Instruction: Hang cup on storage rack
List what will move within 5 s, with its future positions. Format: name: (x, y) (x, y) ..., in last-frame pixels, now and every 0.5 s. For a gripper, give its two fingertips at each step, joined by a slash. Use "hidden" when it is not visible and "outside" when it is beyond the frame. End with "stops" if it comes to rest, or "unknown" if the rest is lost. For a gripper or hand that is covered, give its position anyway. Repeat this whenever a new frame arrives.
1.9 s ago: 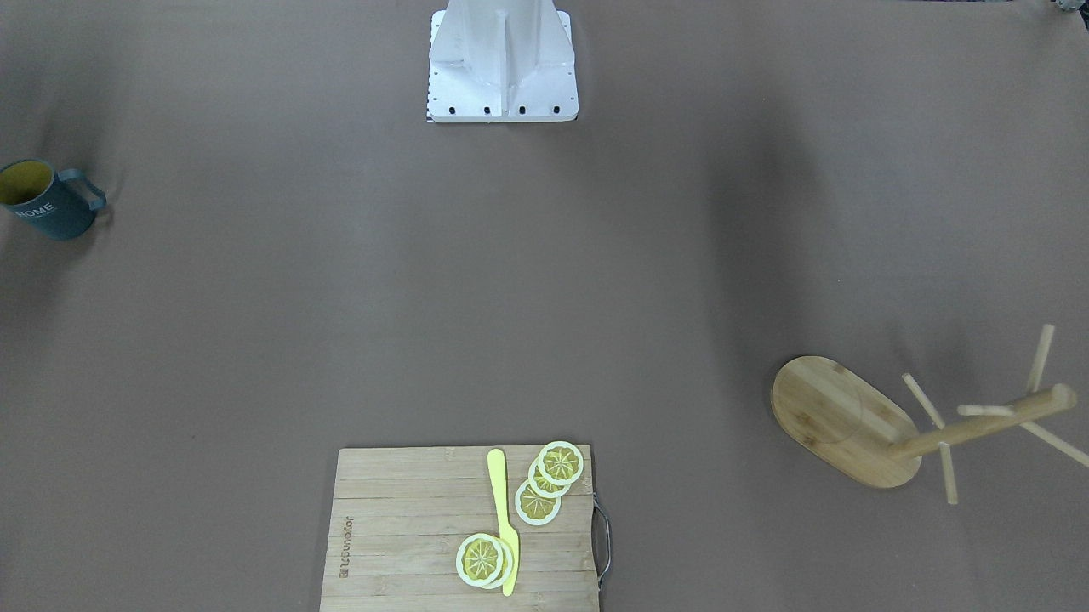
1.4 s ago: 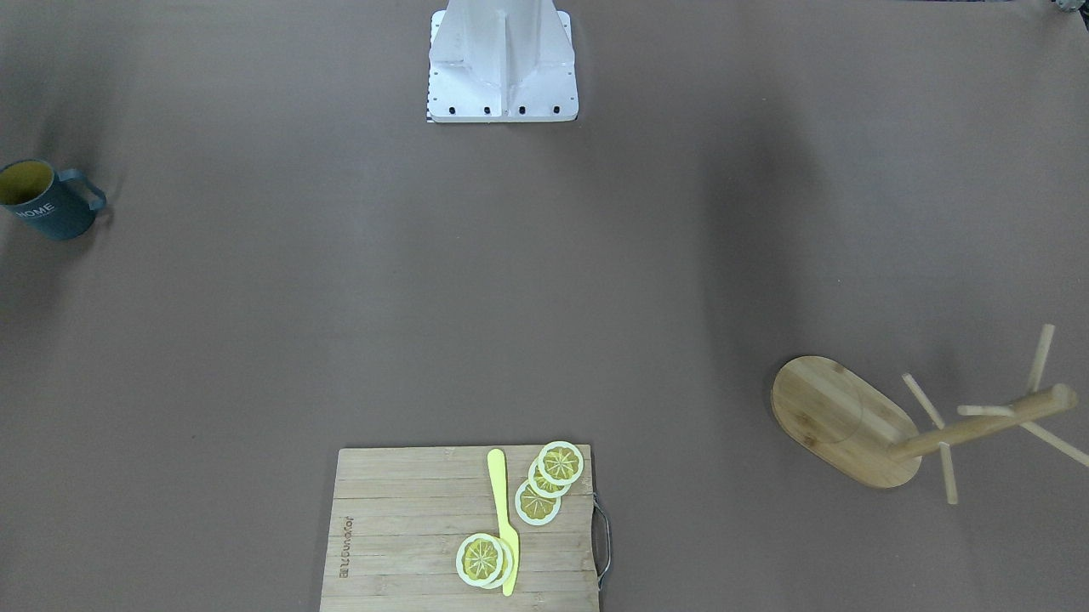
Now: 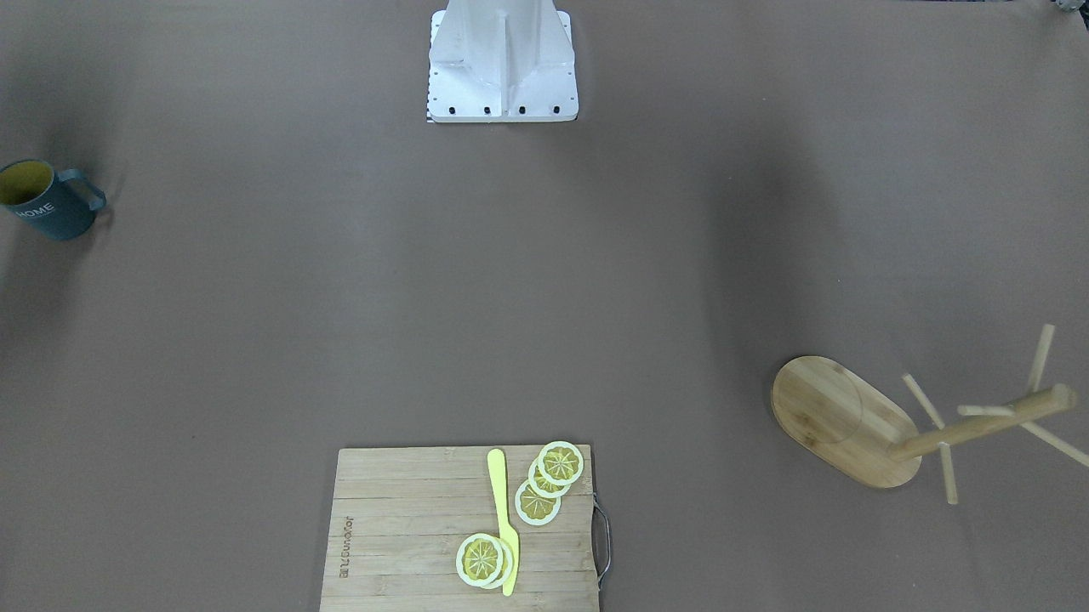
blue mug with yellow inside: (49, 199) (49, 199) (49, 199) (49, 199) (49, 199) (45, 203) (40, 207) (35, 216) (36, 250) (62, 281) (184, 277)
robot's right gripper: outside outside outside (2, 182)/outside (21, 186)/outside (2, 192)/outside outside outside outside (13, 262)/(10, 261) (134, 256)/(131, 255)

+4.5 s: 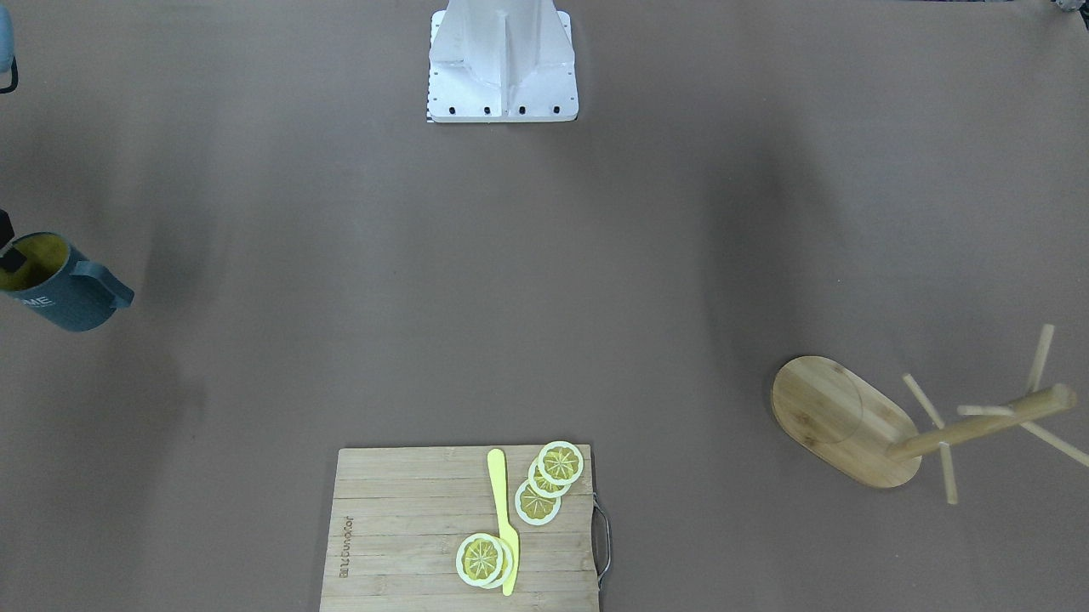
blue mug with yellow inside: (63, 282) (188, 277) (304, 275) (401, 279) (483, 283) (493, 289) (502, 296) (511, 301) stops
robot's left gripper: outside outside outside outside outside outside outside outside outside outside outside/(1017, 216)
robot's right gripper: (15, 261)/(13, 261) (138, 256)/(136, 255) (286, 242)/(284, 240) (398, 248)/(396, 246) (472, 256)/(471, 254) (492, 275)/(490, 273) (500, 278)/(488, 265) (506, 282)/(465, 244) (428, 280)/(378, 241) (262, 313)/(198, 281) (57, 301)/outside

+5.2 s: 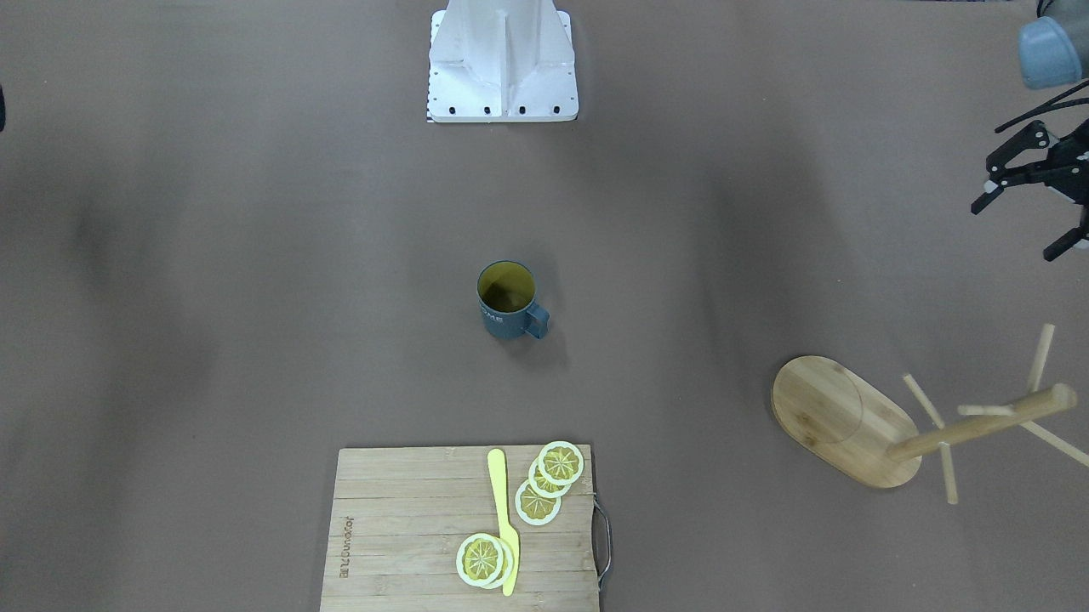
robot's left gripper: (1044, 257)/(977, 214) (916, 265)/(862, 218) (780, 311)/(736, 262) (683, 322)/(646, 273) (627, 332)/(590, 285) (600, 333)/(561, 291) (586, 331)/(546, 294) (580, 338)/(541, 304) (575, 346)/(539, 315) (574, 353)/(542, 327) (565, 354)/(535, 329)

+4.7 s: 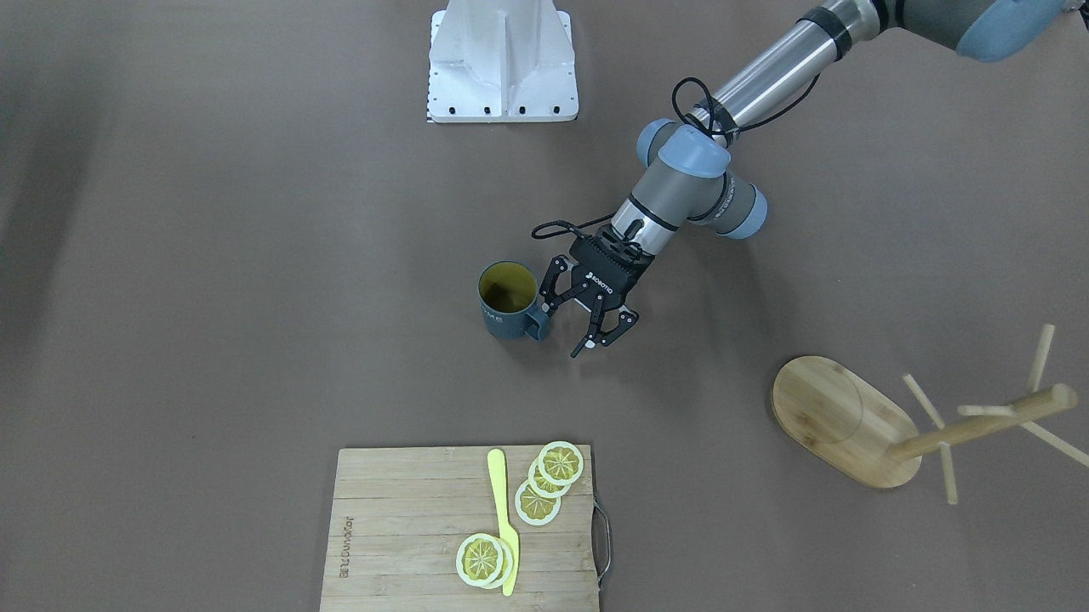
blue mug with yellow inside: (512, 301) (508, 301) (504, 301) (506, 299) (507, 296) (498, 290) (490, 283) (481, 276) (501, 282) (539, 295) (584, 311)
robot's left gripper: (572, 354)/(541, 328) (562, 353)/(533, 328) (557, 350)/(530, 327) (543, 339)/(541, 337) (538, 334)/(536, 332) (528, 326)/(525, 324) (510, 305)/(508, 303) (502, 292)/(500, 291) (509, 294)/(507, 293) (527, 300)/(527, 300) (552, 298)/(553, 298)

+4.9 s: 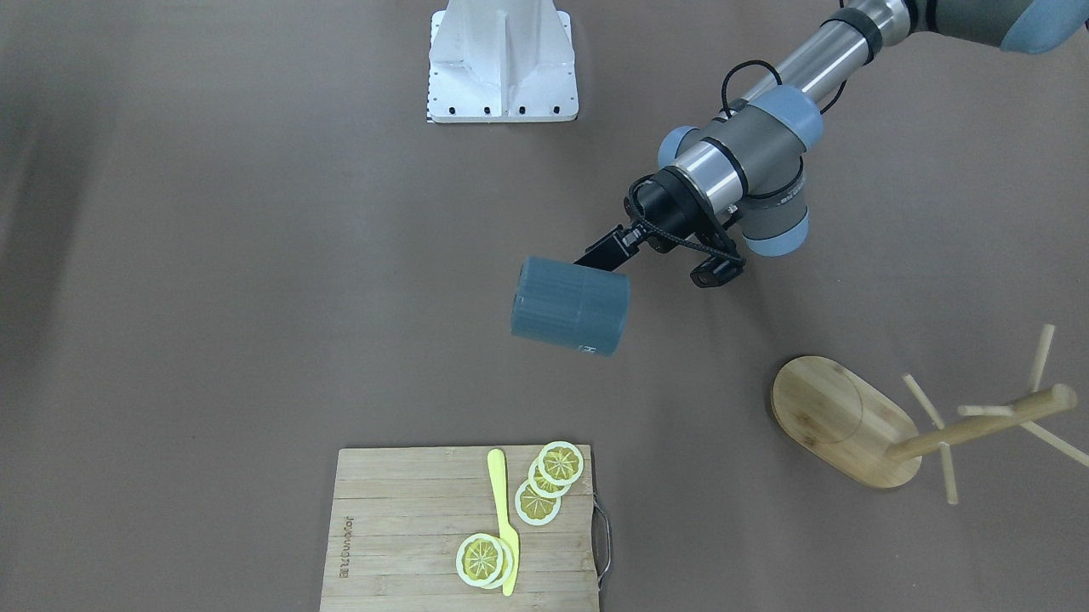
blue mug with yellow inside: (572, 306) (653, 340) (750, 382) (827, 404) (886, 410) (940, 415) (944, 417) (948, 419) stops
robot's left gripper: (548, 297)/(548, 297) (596, 318)/(598, 319) (694, 368)/(696, 369) (759, 382)/(762, 383) (813, 379)/(816, 380) (864, 394)/(868, 395) (879, 397)/(883, 398) stops

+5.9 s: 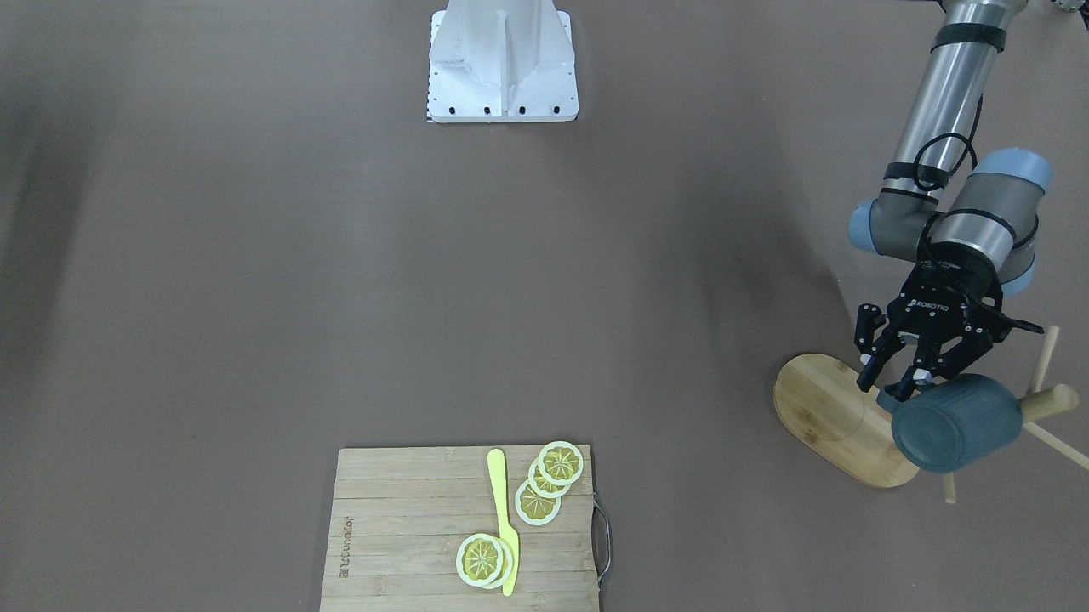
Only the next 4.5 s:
robot's left gripper: (866, 390)/(895, 399) (851, 362)/(928, 382) (861, 324)/(943, 339) (870, 292)/(955, 302) (861, 251)/(942, 243) (824, 222)/(879, 191) (821, 205)/(840, 147) (830, 204)/(816, 139) (855, 222)/(821, 163) (915, 230)/(869, 174)

